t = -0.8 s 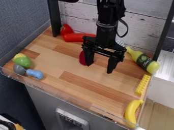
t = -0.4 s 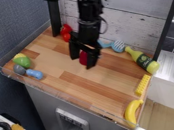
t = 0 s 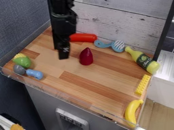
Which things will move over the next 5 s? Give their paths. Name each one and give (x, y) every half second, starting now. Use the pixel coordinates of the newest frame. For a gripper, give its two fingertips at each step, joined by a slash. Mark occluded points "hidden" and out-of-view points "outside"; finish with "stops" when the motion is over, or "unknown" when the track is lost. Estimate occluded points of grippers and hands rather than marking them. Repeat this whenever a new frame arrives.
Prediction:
black robot gripper: (58, 49)/(64, 59) (47, 44)/(44, 53) (35, 49)/(35, 58) (33, 56)/(34, 61) (36, 62)/(37, 65) (39, 62)/(39, 65) (41, 59)/(41, 61) (41, 54)/(42, 56) (36, 42)/(38, 43) (31, 30)/(34, 30) (34, 33)/(37, 32)

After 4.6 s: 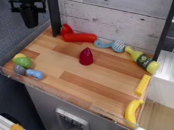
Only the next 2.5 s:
black robot gripper: (30, 28)/(33, 27) (35, 34)/(38, 33) (40, 40)/(43, 40) (41, 41)/(47, 41) (40, 38)/(49, 39) (39, 36)/(52, 38)

